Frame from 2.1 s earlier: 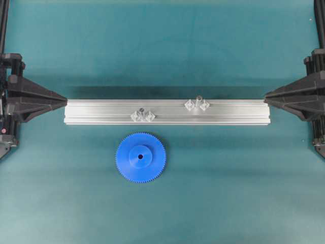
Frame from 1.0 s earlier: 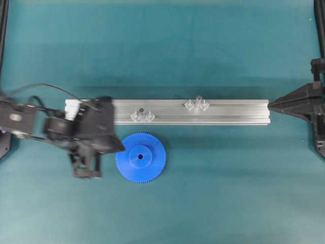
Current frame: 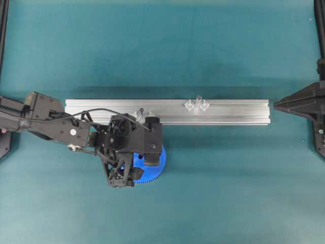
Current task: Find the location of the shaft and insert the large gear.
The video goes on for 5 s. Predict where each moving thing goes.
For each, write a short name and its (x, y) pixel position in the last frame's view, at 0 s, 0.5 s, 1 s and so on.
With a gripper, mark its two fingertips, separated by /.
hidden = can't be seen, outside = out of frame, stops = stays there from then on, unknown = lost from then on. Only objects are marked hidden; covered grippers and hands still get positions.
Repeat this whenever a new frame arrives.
large blue gear: (141, 158) (141, 158) (141, 158) (141, 158) (141, 158) (141, 158) (143, 160) (158, 148) (180, 122) (194, 106) (201, 101)
left gripper: (146, 136)/(143, 172) (146, 136)/(144, 171) (143, 139)/(141, 172) (143, 142)/(141, 171) (142, 144)/(141, 170) (142, 146)/(140, 168) (144, 149)/(142, 171) (158, 136)/(156, 158) (180, 109)/(178, 133) (194, 93)/(192, 117) (201, 89)/(199, 112)

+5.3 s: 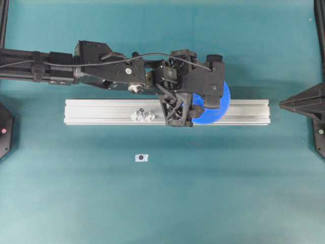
large blue gear: (204, 98) (201, 96) (200, 97) (200, 98) (201, 98) (203, 98) (201, 98) (201, 98) (201, 98) (200, 99) (198, 103)
left gripper: (205, 86)/(203, 109) (200, 84)/(200, 106) (200, 85)/(199, 108) (201, 87)/(199, 110) (202, 86)/(201, 109) (204, 85)/(204, 107) (202, 84)/(203, 107) (201, 83)/(202, 106) (200, 82)/(202, 104) (200, 81)/(202, 103) (201, 79)/(203, 102)

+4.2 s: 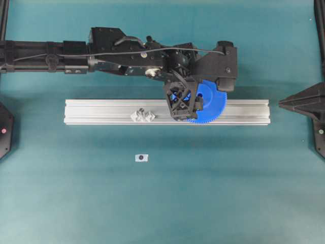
left gripper: (200, 82)/(202, 104) (200, 80)/(202, 103) (202, 82)/(204, 109) (203, 83)/(206, 115) (201, 79)/(203, 112) (186, 77)/(188, 111) (164, 80)/(167, 112) (153, 83)/(156, 115) stops

